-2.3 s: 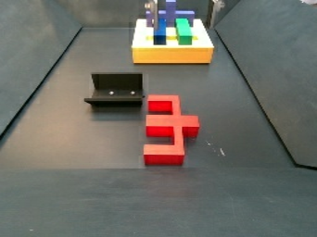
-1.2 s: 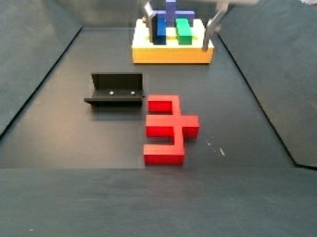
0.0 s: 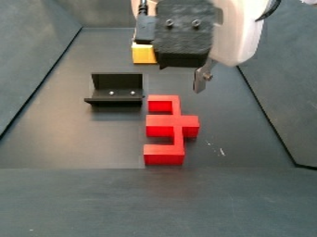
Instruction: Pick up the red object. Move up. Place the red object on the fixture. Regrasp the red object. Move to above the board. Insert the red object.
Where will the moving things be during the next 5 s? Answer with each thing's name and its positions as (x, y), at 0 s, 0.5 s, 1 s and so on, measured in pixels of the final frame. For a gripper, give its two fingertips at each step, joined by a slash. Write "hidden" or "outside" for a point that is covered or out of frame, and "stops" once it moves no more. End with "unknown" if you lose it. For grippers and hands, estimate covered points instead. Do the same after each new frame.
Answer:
red three-pronged block: (169, 129) (169, 129) (169, 129) (169, 129) (169, 129) (169, 129) (169, 130) (168, 131) (167, 133) (166, 132) (161, 119)
gripper: (163, 67)/(196, 88) (169, 77)/(192, 103) (178, 91)/(190, 120) (184, 98)/(189, 127) (192, 104)/(197, 133) (191, 114)/(196, 142) (186, 115)/(191, 144) (183, 121)/(185, 134) (183, 122)/(185, 136) (183, 122)/(185, 135) (181, 112)/(182, 125)

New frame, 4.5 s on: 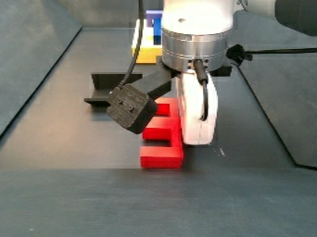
red three-pronged block: (166, 132) (161, 119) (161, 111) (153, 92) (145, 73) (138, 58) (132, 49) (126, 41) (122, 36) (118, 34) (116, 48)
gripper: (183, 122)/(185, 135) (181, 112)/(182, 125) (182, 102)/(183, 115) (168, 75)/(171, 87) (157, 53)/(163, 66) (146, 38)/(155, 50) (134, 25)/(147, 34) (127, 19)/(142, 24) (122, 18)/(139, 21) (113, 16)/(131, 19) (111, 24)/(129, 24)

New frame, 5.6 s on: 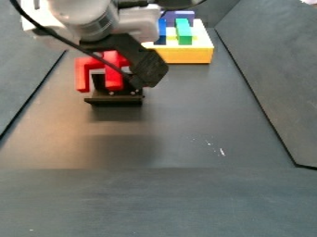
red three-pronged block: (113, 70) (111, 77) (110, 81) stops
gripper: (103, 52)/(119, 51) (98, 62)/(114, 61) (100, 63)/(116, 63) (89, 63)/(125, 63) (89, 60)/(126, 60) (89, 57)/(126, 56) (89, 56)/(125, 52) (84, 56)/(120, 53) (81, 58)/(117, 56) (83, 54)/(119, 53) (86, 57)/(122, 56)

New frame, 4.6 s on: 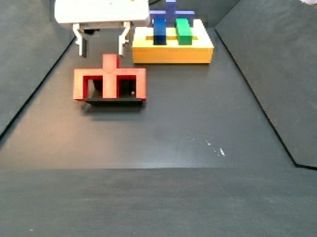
red three-pronged block: (110, 81) (110, 81) (110, 81) (110, 81) (111, 81) (109, 80) (103, 63) (97, 35) (92, 13) hidden hidden
gripper: (83, 56)/(119, 55) (87, 58)/(123, 57) (92, 62)/(128, 62) (94, 68)/(129, 67) (104, 68)/(120, 68) (101, 66)/(118, 66) (99, 66)/(115, 66) (96, 56)/(113, 56) outside outside outside

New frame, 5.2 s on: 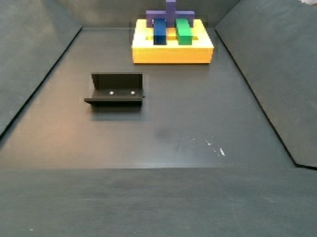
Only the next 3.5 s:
red three-pronged block: hidden hidden (164, 0) (167, 3) (169, 7) (171, 12) (172, 19) (172, 24)
gripper: outside outside outside outside outside outside (164, 10)/(177, 9) (164, 14)/(177, 13)

